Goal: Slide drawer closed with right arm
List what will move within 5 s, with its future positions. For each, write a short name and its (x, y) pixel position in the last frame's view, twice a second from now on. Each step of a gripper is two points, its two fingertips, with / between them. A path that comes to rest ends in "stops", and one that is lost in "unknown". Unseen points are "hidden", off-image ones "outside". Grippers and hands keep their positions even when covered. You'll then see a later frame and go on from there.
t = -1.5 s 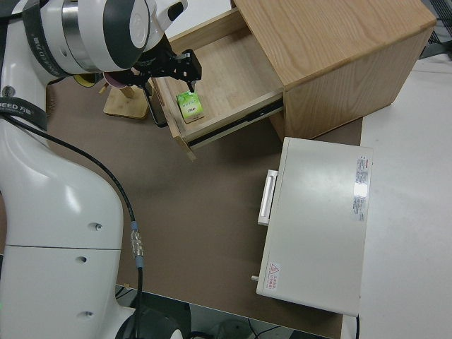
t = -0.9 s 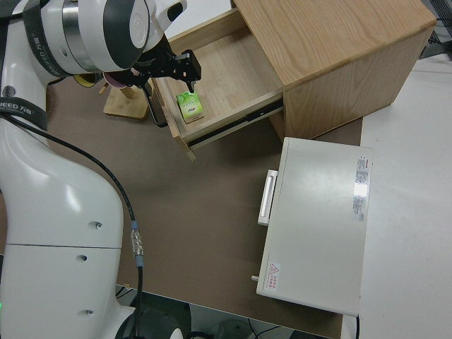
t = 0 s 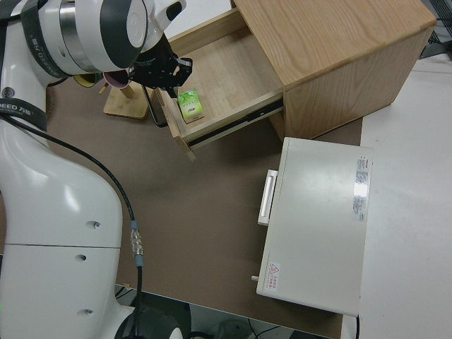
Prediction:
wooden drawer with black handle: (210, 83) (210, 83) (210, 83) (210, 83) (210, 83) (210, 83) (212, 83) (220, 80) (232, 75) (258, 64) (283, 52)
small green packet: (190, 106) (190, 106) (190, 106) (190, 106) (190, 106) (190, 106) (192, 105) (199, 101) (212, 96) (237, 84) (263, 72)
black robot gripper: (176, 97)/(172, 97) (156, 99)/(153, 99) (137, 100)/(133, 100) (119, 105)/(116, 106) (111, 112)/(108, 115) (127, 118)/(124, 121) (144, 121)/(139, 124) (160, 116)/(156, 118) (180, 109)/(175, 112) (207, 99)/(203, 101) (234, 88)/(230, 91)

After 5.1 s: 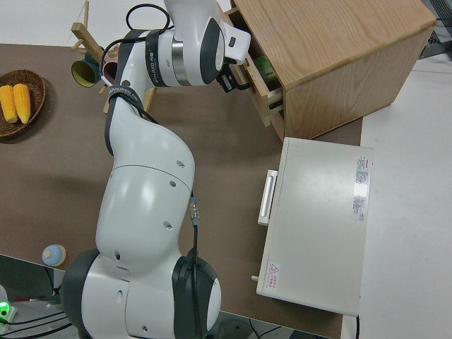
wooden drawer with black handle: (287, 51) (292, 49) (297, 47) (301, 45) stops
black robot gripper: (238, 87)/(234, 90) (244, 86)/(240, 89) (250, 85)/(246, 88) (240, 86)/(236, 89) (197, 91)/(193, 94) (154, 96)/(150, 99) (139, 99)/(132, 100) (150, 99)/(135, 99) (162, 100)/(138, 97) (187, 98)/(153, 93) (198, 97)/(160, 92)

